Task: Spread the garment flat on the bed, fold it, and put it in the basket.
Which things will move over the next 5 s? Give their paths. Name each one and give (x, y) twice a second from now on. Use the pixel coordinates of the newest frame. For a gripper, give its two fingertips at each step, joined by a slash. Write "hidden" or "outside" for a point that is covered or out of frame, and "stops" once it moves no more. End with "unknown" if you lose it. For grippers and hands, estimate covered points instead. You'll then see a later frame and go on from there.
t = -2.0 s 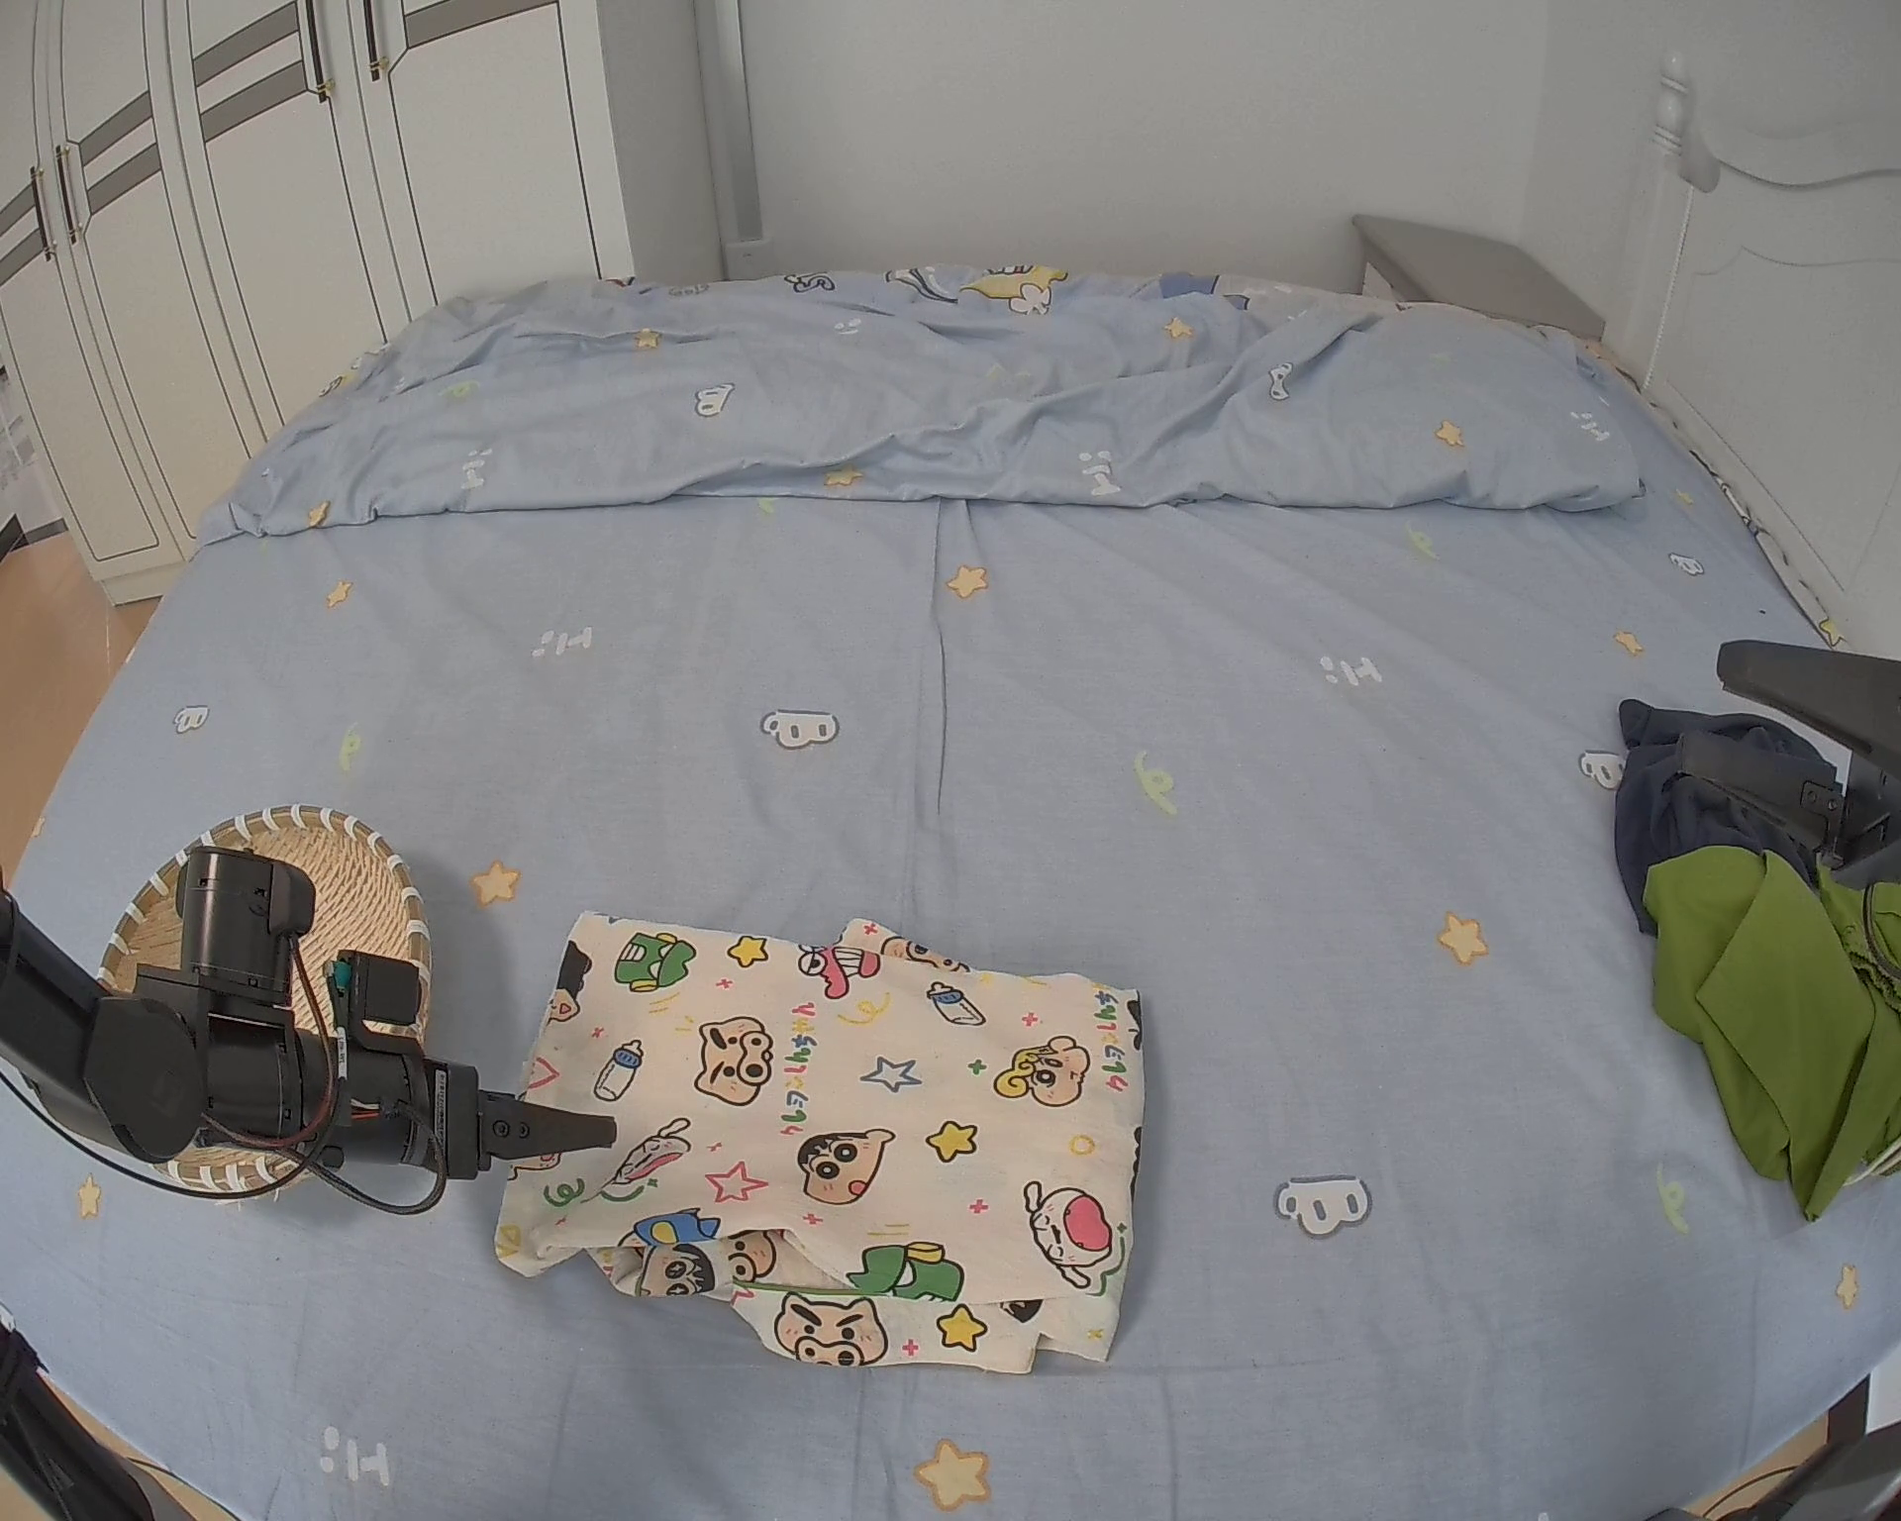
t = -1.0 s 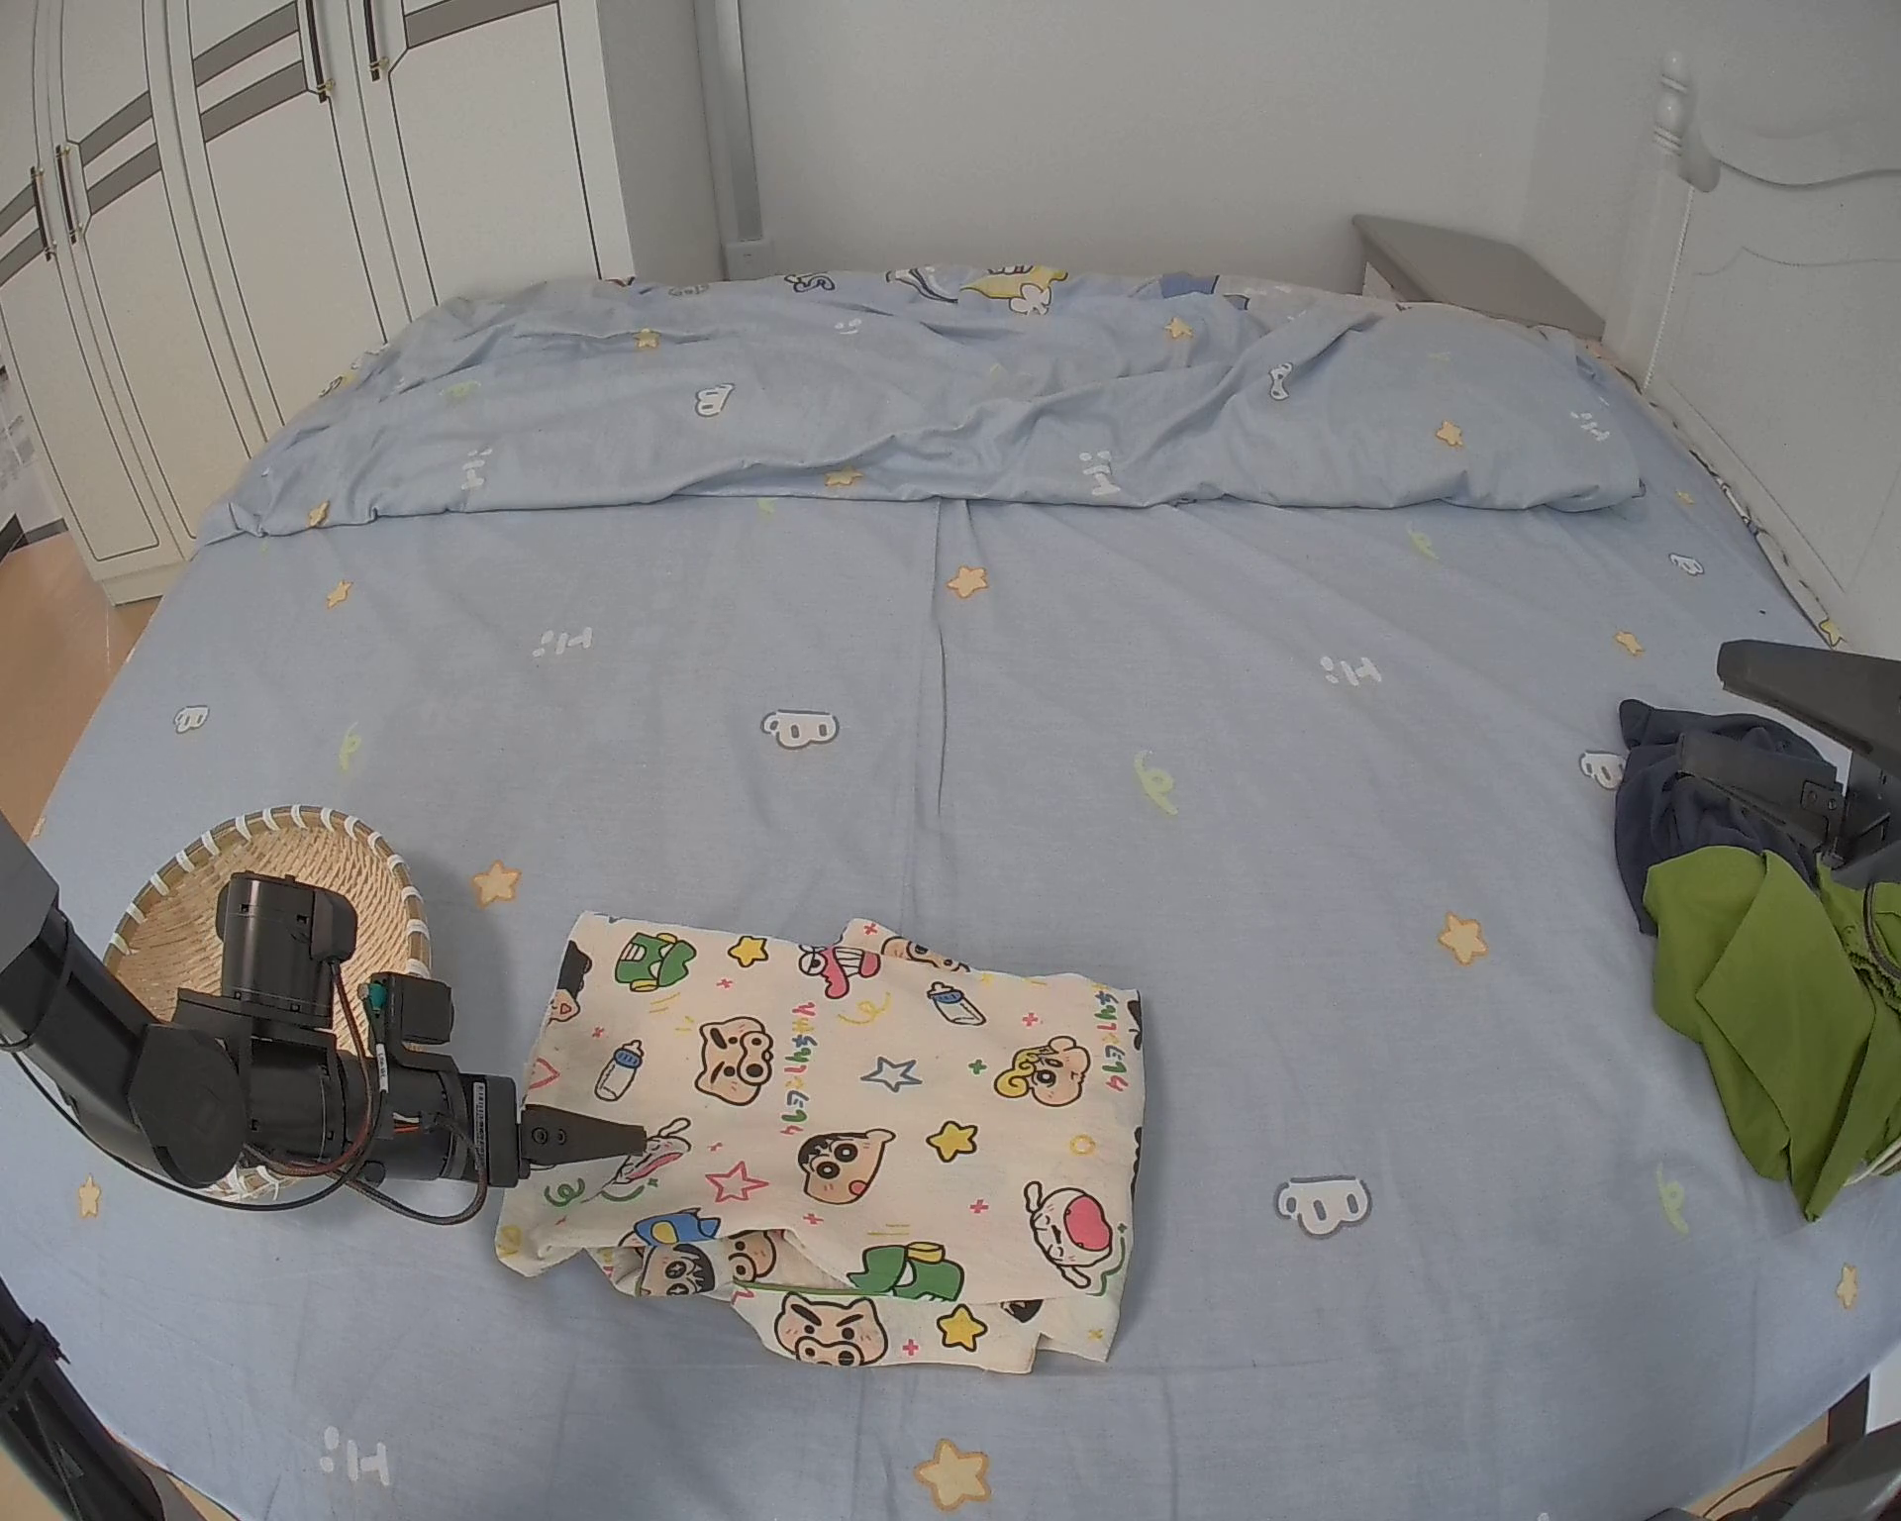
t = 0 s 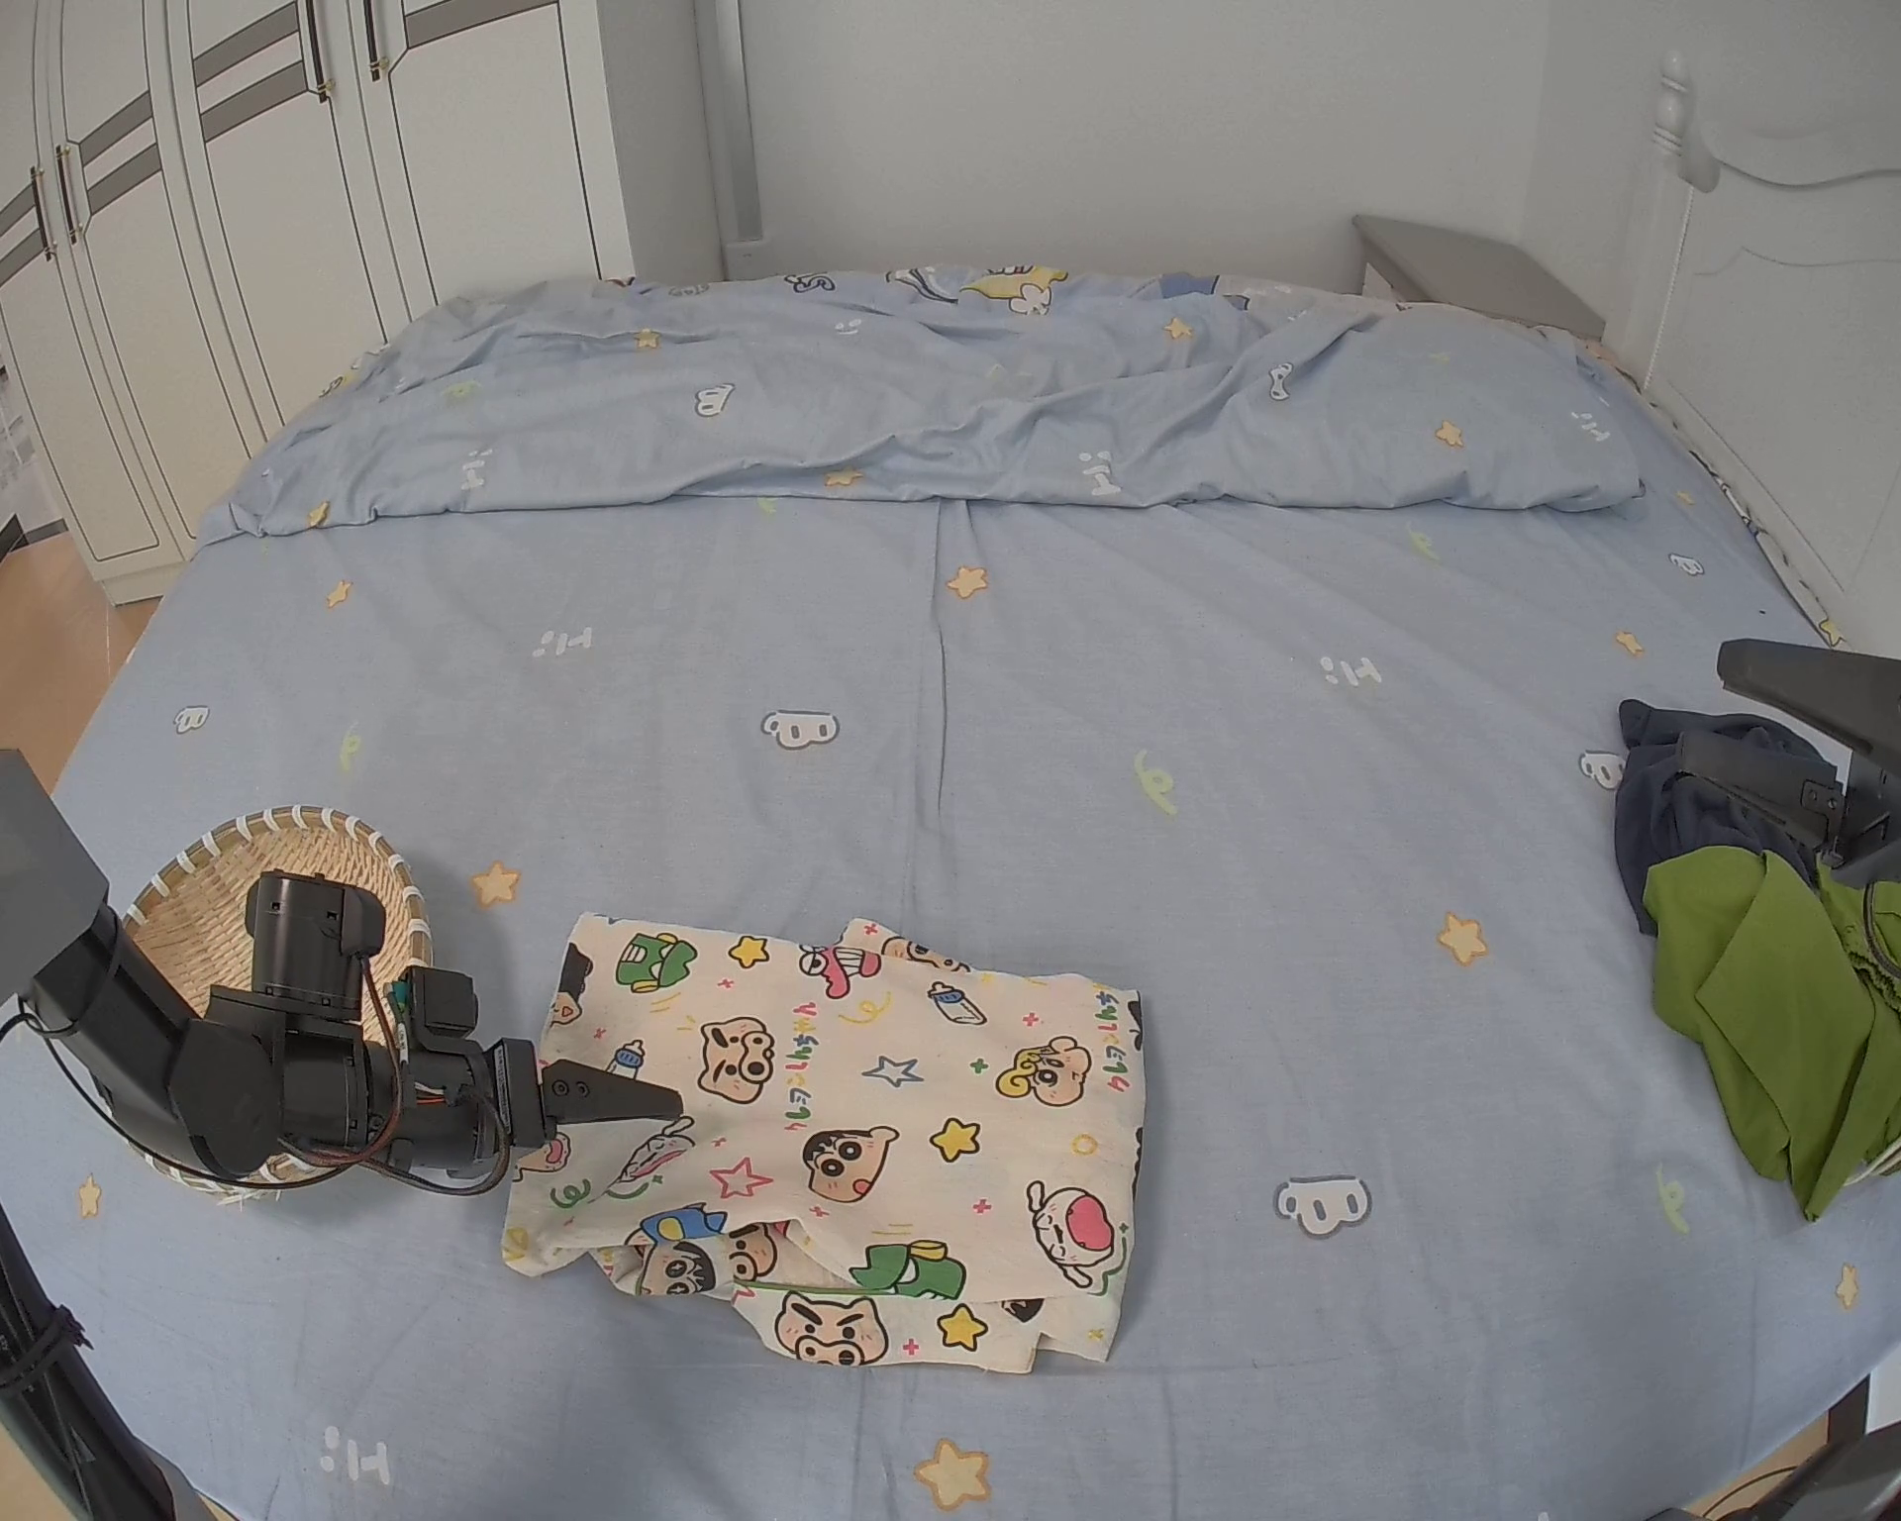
cream cartoon-print garment: (838, 1135) (841, 1132) (843, 1129) (847, 1129) (847, 1132) (843, 1144) (814, 1109) (779, 1092) (755, 1074) (747, 1040) (744, 1008)
robot's left gripper: (588, 1131)/(668, 1098) (613, 1128)/(693, 1095) (633, 1121)/(710, 1081) (662, 1106)/(727, 1070) (694, 1101)/(703, 1096) (688, 1098)/(699, 1092) (670, 1011)/(682, 1008) (621, 981)/(632, 980) (623, 977)/(634, 976) (626, 944)/(638, 943) (638, 874)/(650, 874)

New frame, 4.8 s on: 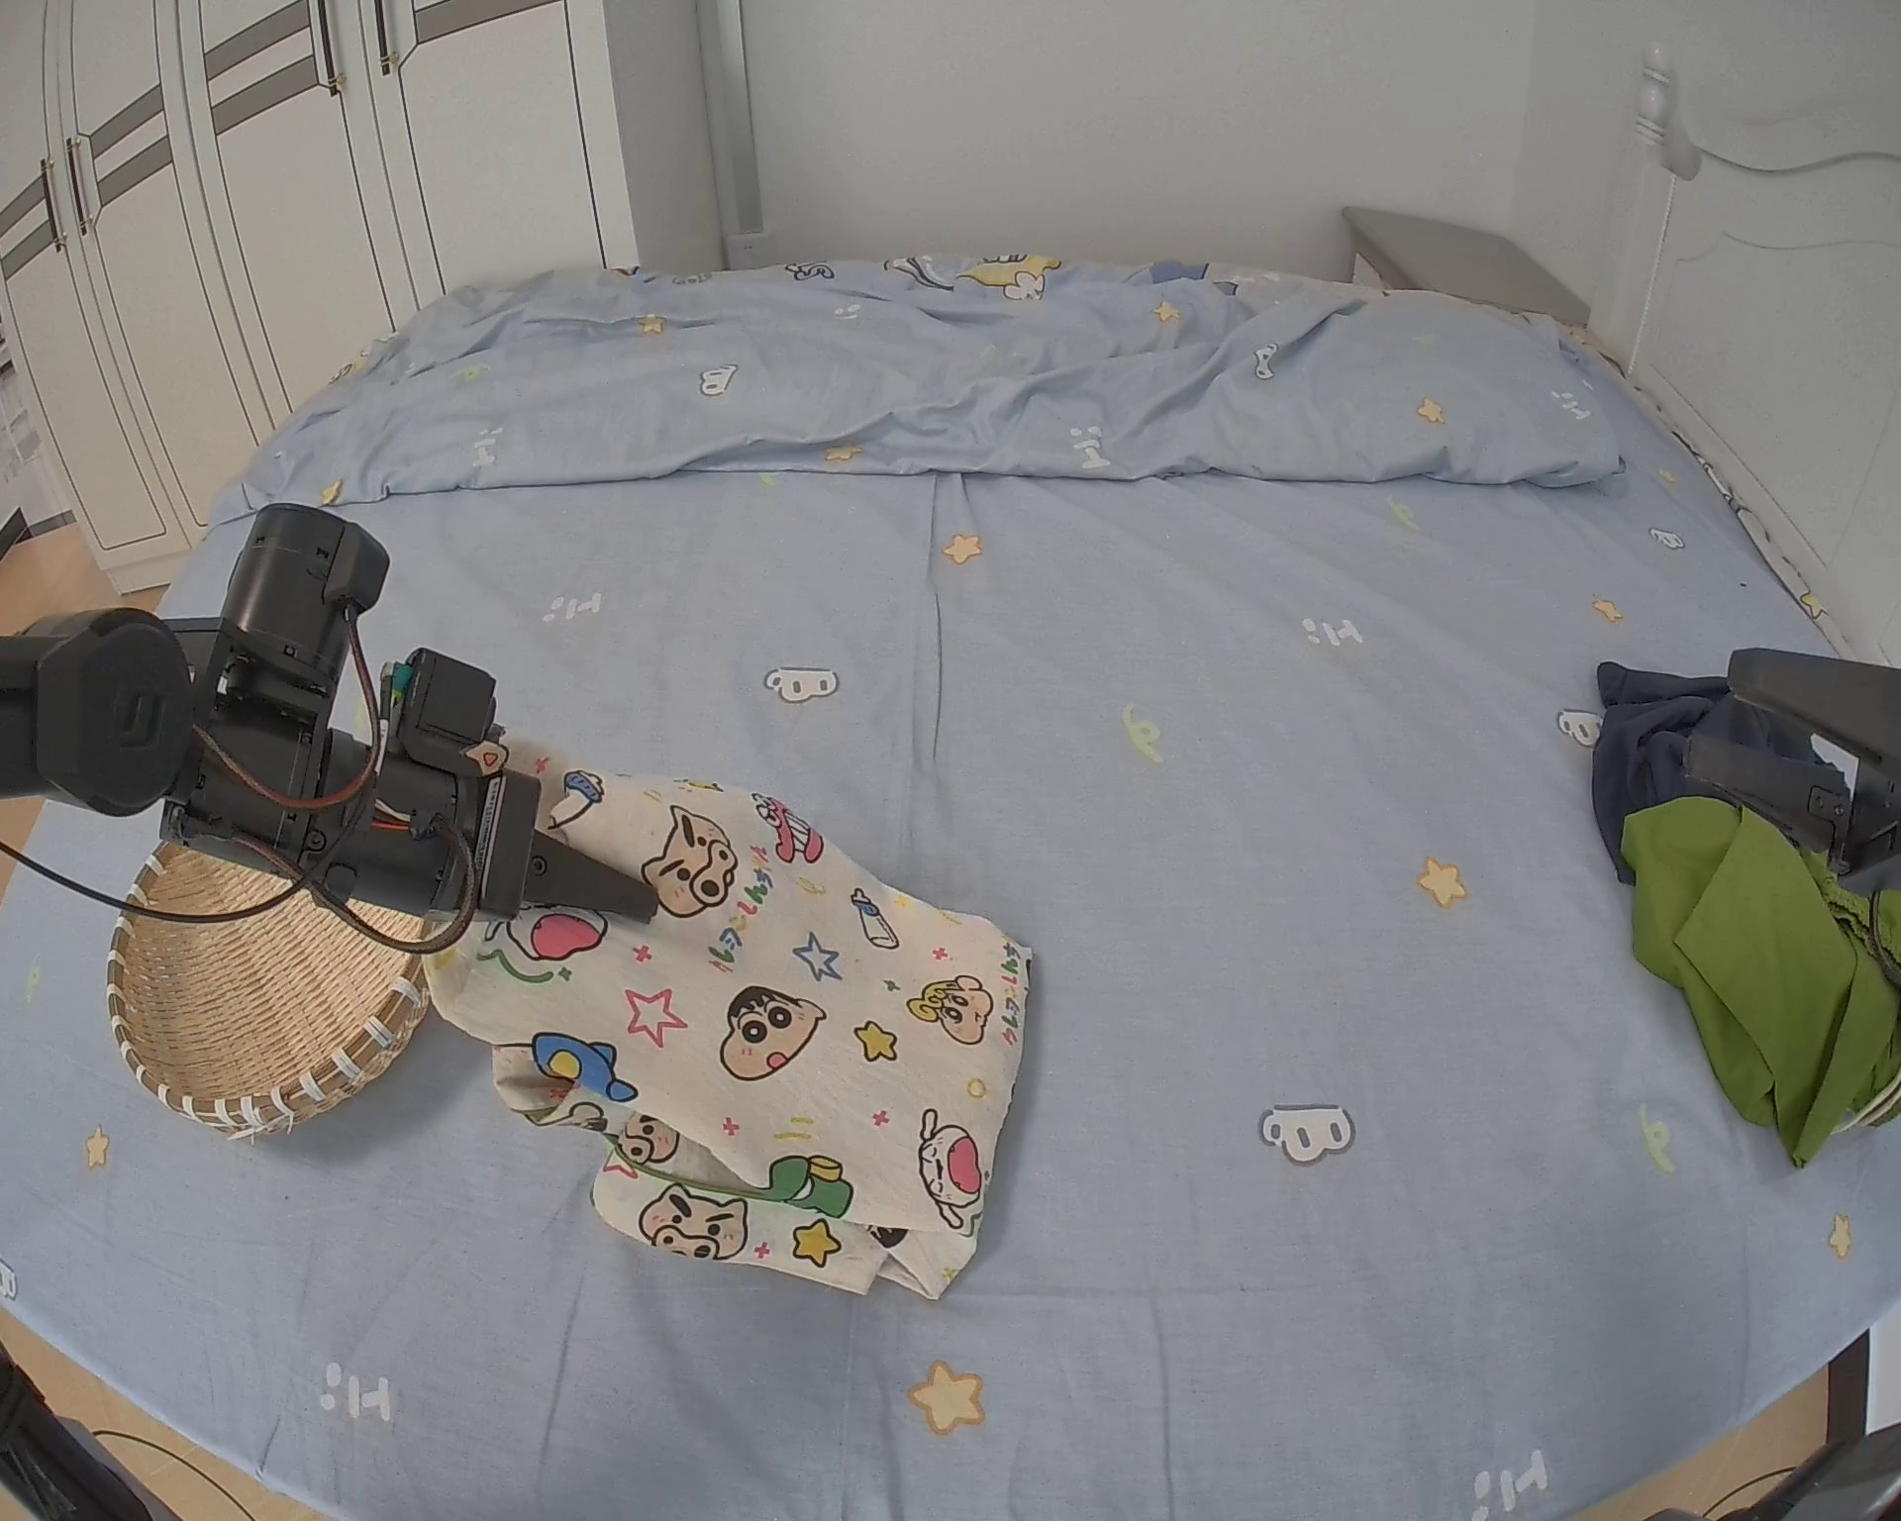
cream cartoon-print garment: (740, 1013) (751, 1001) (770, 1014) (780, 1015) (737, 963) (633, 874) (535, 806) (487, 810) (479, 855) (476, 892) (476, 909)
robot's left gripper: (633, 890)/(645, 890) (646, 872)/(658, 872) (651, 882)/(663, 882) (693, 909)/(706, 910) (675, 855)/(687, 856) (571, 760)/(581, 761) (439, 645)/(447, 641) (373, 643)/(379, 637) (346, 729)/(353, 723) (334, 800)/(341, 796) (335, 827)/(341, 823)
robot's right gripper: (1728, 672)/(1684, 750) (1726, 671)/(1682, 749) (1727, 671)/(1683, 748) (1733, 662)/(1689, 740) (1735, 659)/(1690, 734) (1739, 660)/(1693, 735) (1748, 656)/(1698, 730) (1752, 653)/(1702, 727) (1768, 647)/(1711, 720) stops

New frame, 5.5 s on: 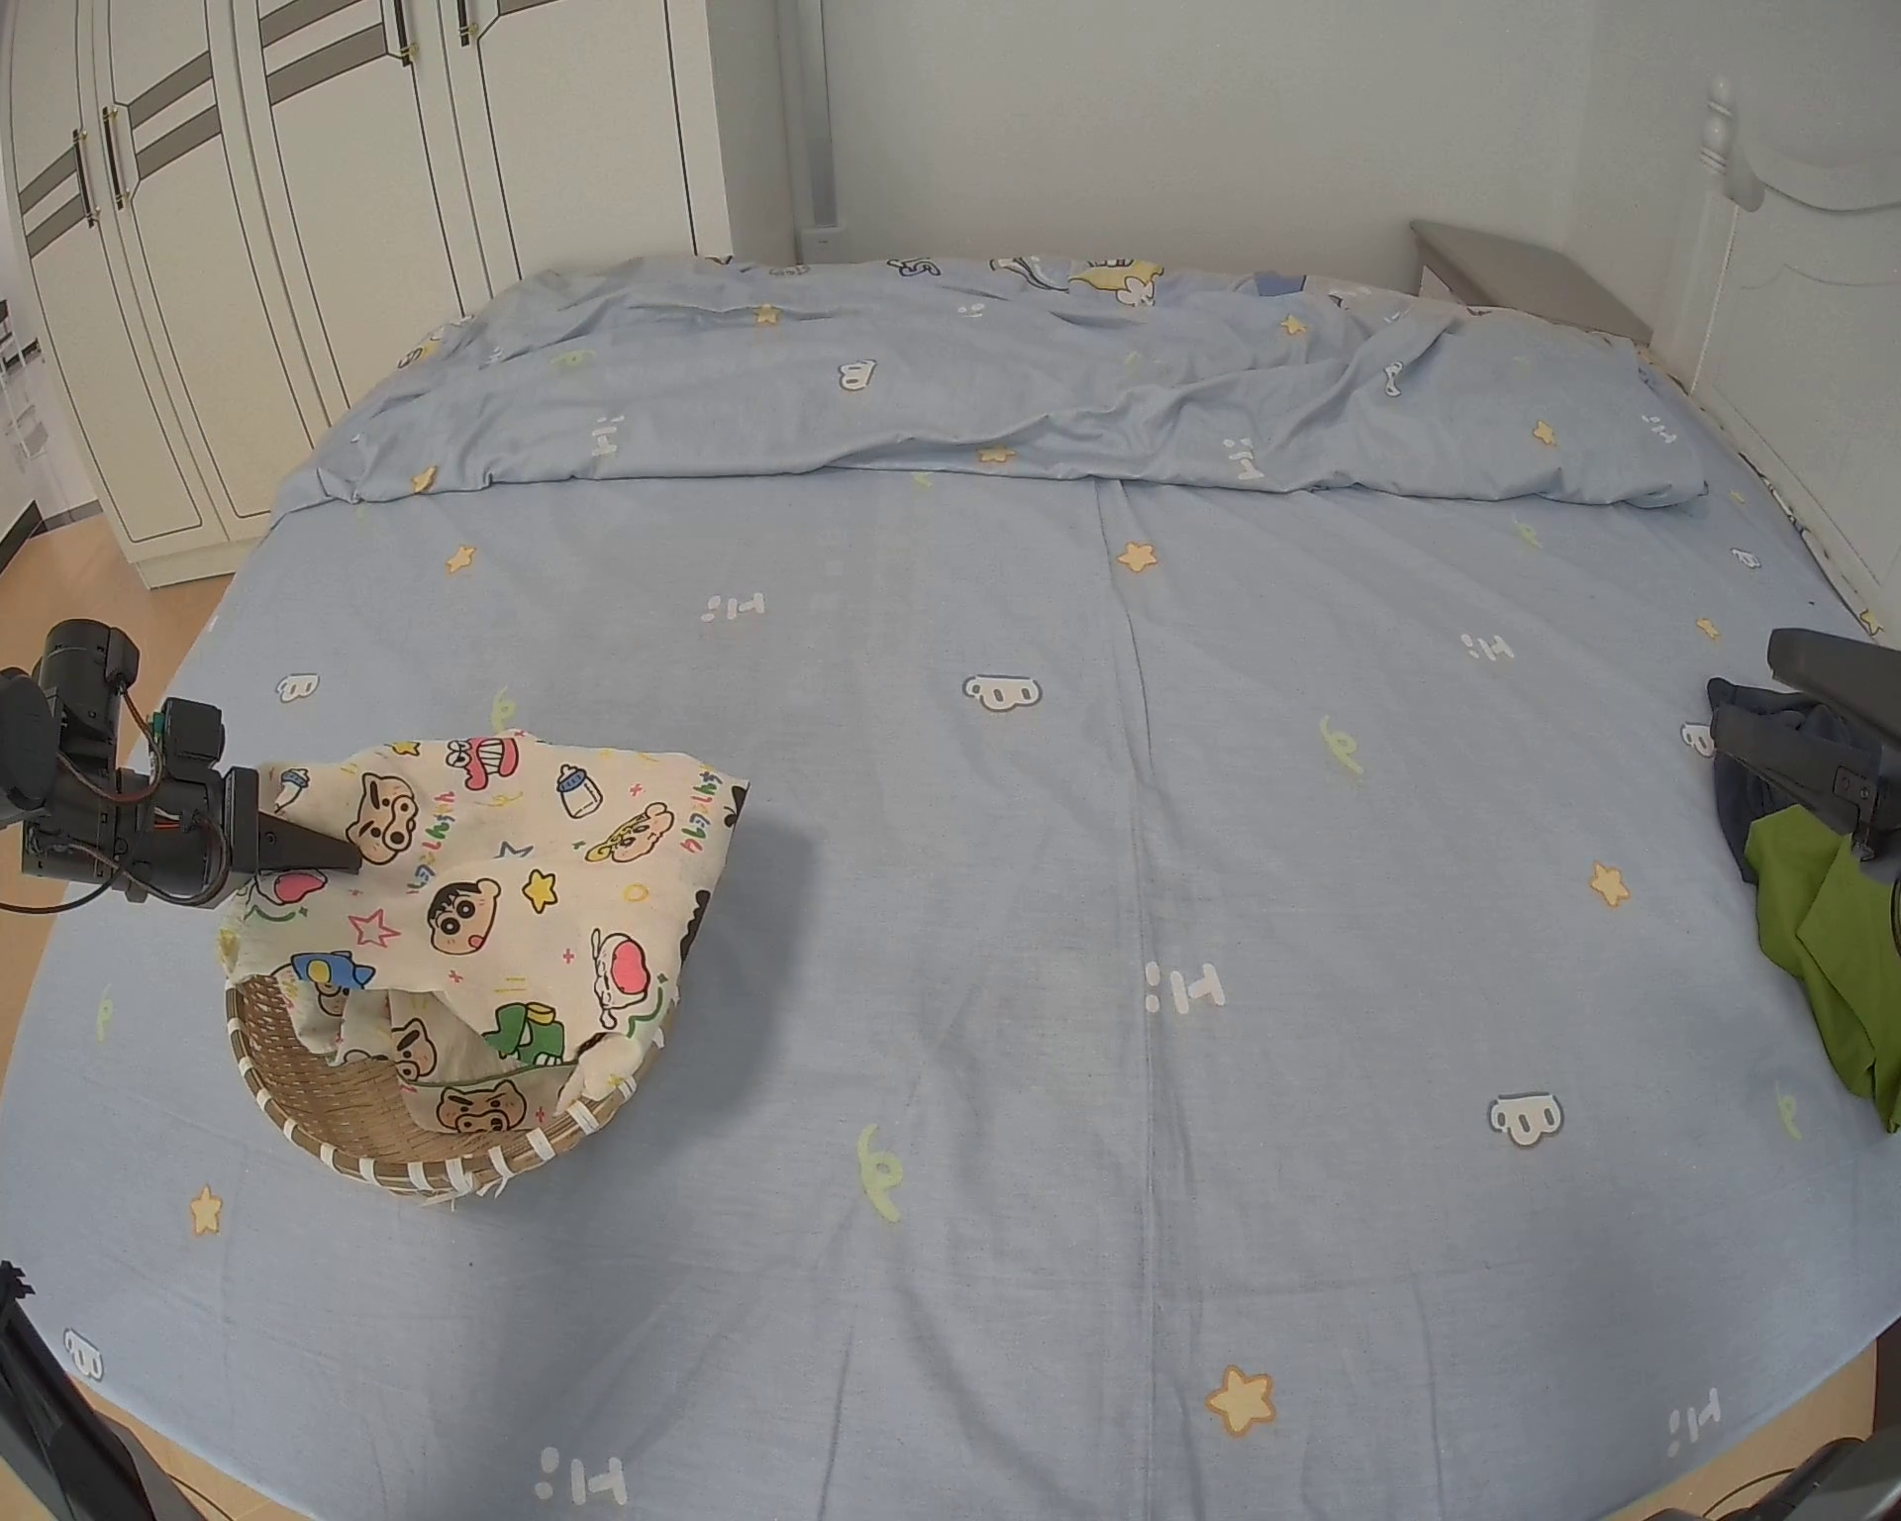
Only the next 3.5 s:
robot's left gripper: (344, 854)/(350, 850) (308, 888)/(379, 863) (246, 829)/(321, 810) (186, 768)/(268, 757) (227, 862)/(316, 884) (171, 1157)/(260, 1320) (75, 1250)/(213, 1338) (89, 1273)/(228, 1356)
robot's right gripper: (1767, 651)/(1710, 722) (1767, 653)/(1710, 724) (1768, 651)/(1710, 723) (1765, 660)/(1707, 730) (1742, 1010)/(1671, 962) (1717, 1428)/(1678, 1292) (1716, 1404)/(1788, 1252) (1805, 1253)/(1899, 1198)

